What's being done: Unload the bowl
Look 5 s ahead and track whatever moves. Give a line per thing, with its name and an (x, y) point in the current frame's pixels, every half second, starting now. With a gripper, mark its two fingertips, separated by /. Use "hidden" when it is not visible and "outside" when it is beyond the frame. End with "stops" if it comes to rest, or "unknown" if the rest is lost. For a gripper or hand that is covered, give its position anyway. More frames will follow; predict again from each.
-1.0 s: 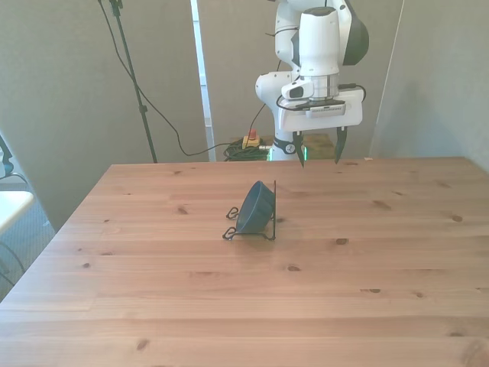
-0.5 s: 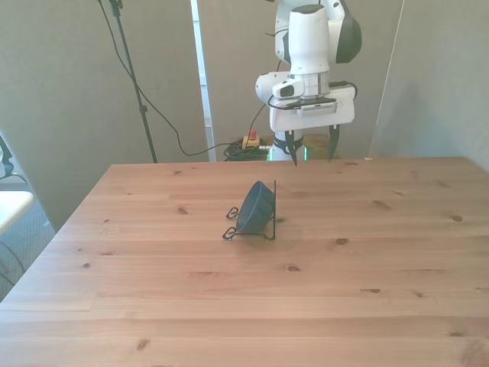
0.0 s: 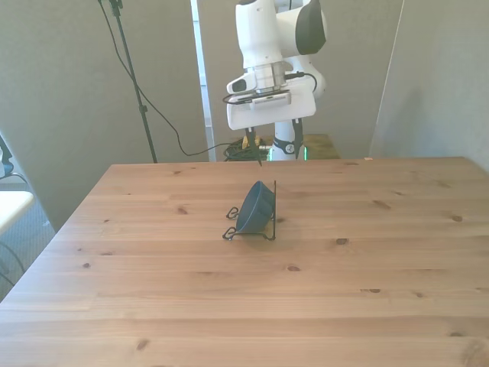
blue bowl: (256, 208) (256, 208) (256, 208) (256, 208) (256, 208) (256, 208) (256, 208) (255, 206) (237, 196) (253, 161) (276, 163)
gripper: (262, 162)/(294, 156) (236, 167)/(269, 161) (235, 183)/(267, 171) (238, 197)/(268, 181) (247, 204)/(276, 185) (257, 200)/(277, 186) (263, 196)/(272, 188) (266, 190)/(267, 190) (254, 183)/(254, 183) (272, 150)/(272, 150) (301, 148)/(301, 148)

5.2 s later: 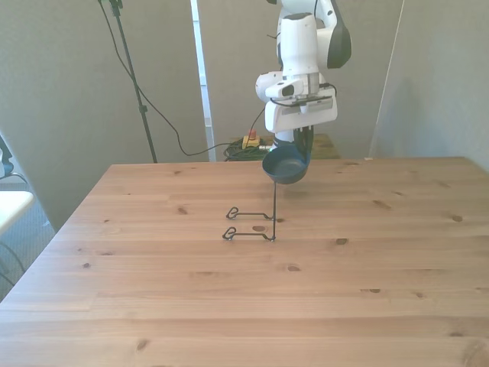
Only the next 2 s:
blue bowl: (286, 164) (290, 182) (294, 196) stops
gripper: (305, 159)/(305, 159) (309, 194)/(309, 194) (311, 197)/(312, 197) (306, 196)/(319, 195) (293, 162)/(320, 164)

